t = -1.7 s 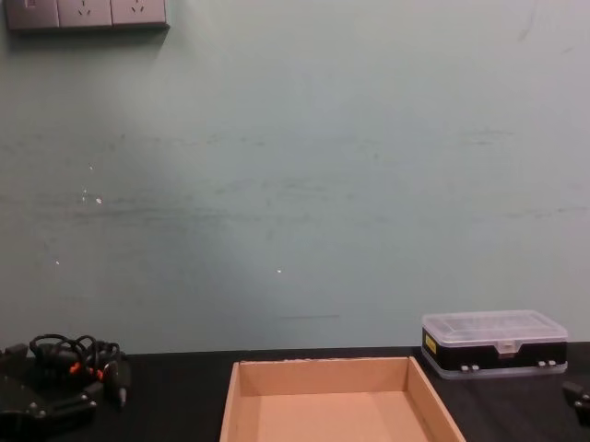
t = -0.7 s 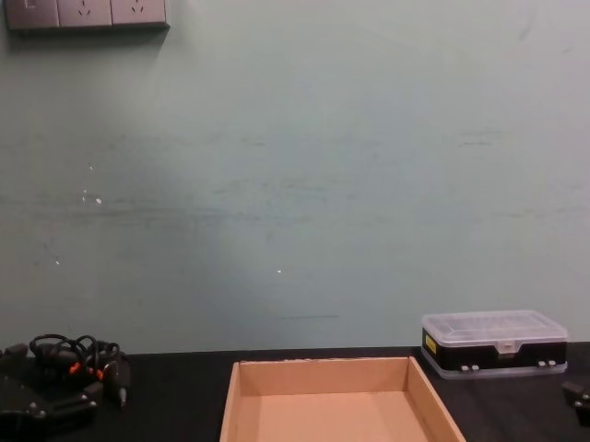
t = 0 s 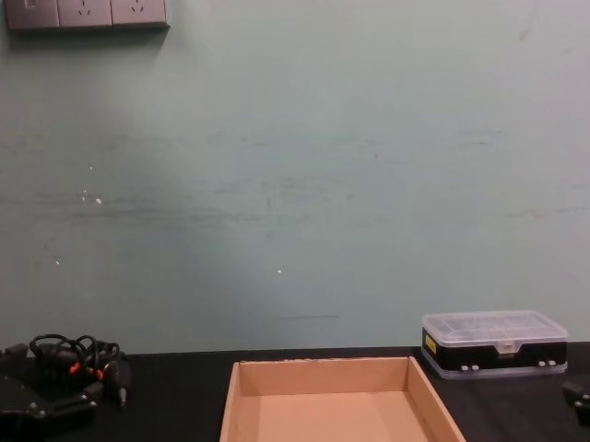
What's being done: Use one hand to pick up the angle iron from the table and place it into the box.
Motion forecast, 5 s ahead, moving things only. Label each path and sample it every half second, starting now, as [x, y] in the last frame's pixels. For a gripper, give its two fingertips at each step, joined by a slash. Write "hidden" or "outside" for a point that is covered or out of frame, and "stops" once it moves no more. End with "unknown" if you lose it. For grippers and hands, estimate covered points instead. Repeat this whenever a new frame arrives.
robot's right gripper: [571, 394]/outside [551, 376]/outside [536, 339]/[587, 296] [501, 438]/[521, 378] outside outside outside outside outside outside outside

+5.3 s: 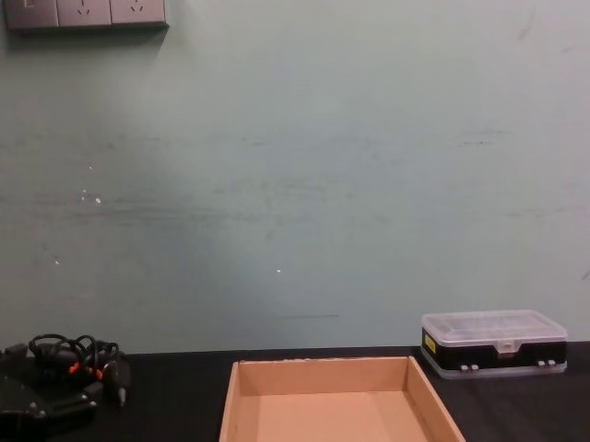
silver angle iron: hidden [513, 411] [467, 377] [424, 376] [395, 403] [383, 423] [379, 427] [375, 432] [372, 436] stops
robot's right gripper: outside [470, 399]/[482, 371] [432, 332]/[449, 312] [386, 363]/[404, 345] [358, 392]/[375, 373] [345, 412]/[362, 392] [339, 420]/[372, 383] [355, 373]/[396, 333] [363, 352]/[410, 309] [351, 418]/[404, 379] outside

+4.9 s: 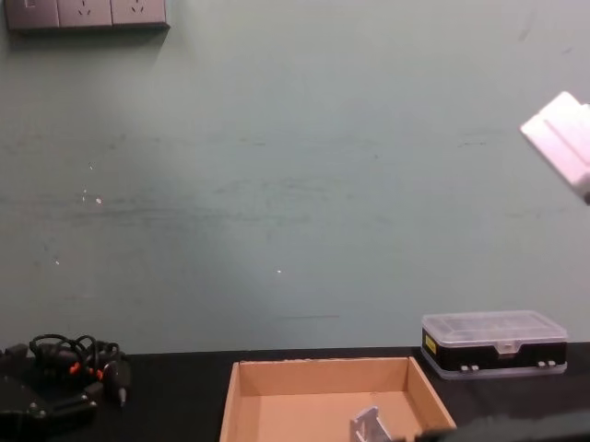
silver angle iron: hidden hidden hidden hidden hidden hidden hidden hidden [419, 408] [377, 389] [329, 397]
robot's right gripper: outside outside outside outside outside outside outside outside [427, 382]/[431, 376] [385, 355]/[390, 351] [333, 368]/[337, 364]

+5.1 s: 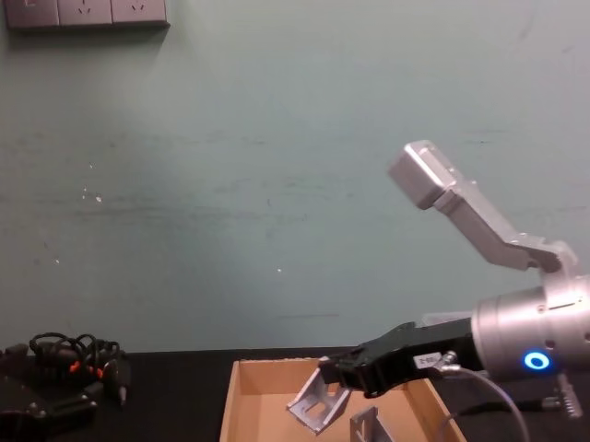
silver angle iron: [319, 400] [294, 416] [295, 433] [301, 438] stops
robot's right gripper: [324, 373]/[328, 369] [298, 390]/[302, 386] [293, 407]/[299, 401] [284, 396]/[310, 372] [300, 379]/[347, 336] [317, 422]/[362, 364] outside outside outside outside outside

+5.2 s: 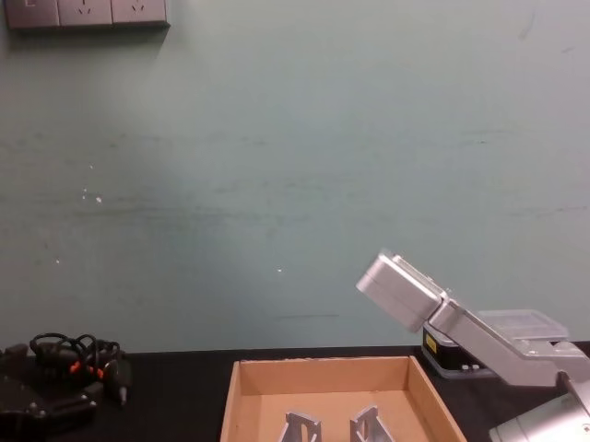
silver angle iron: hidden hidden hidden hidden [409, 370] [411, 349] [396, 368] [391, 389] [390, 403] [389, 409] [389, 409]
robot's right gripper: outside outside outside outside [378, 347]/[397, 329] [379, 335]/[399, 322] [360, 366]/[380, 353] [355, 385]/[378, 369] [352, 370]/[395, 342] [397, 340]/[448, 313] [485, 372]/[543, 345]

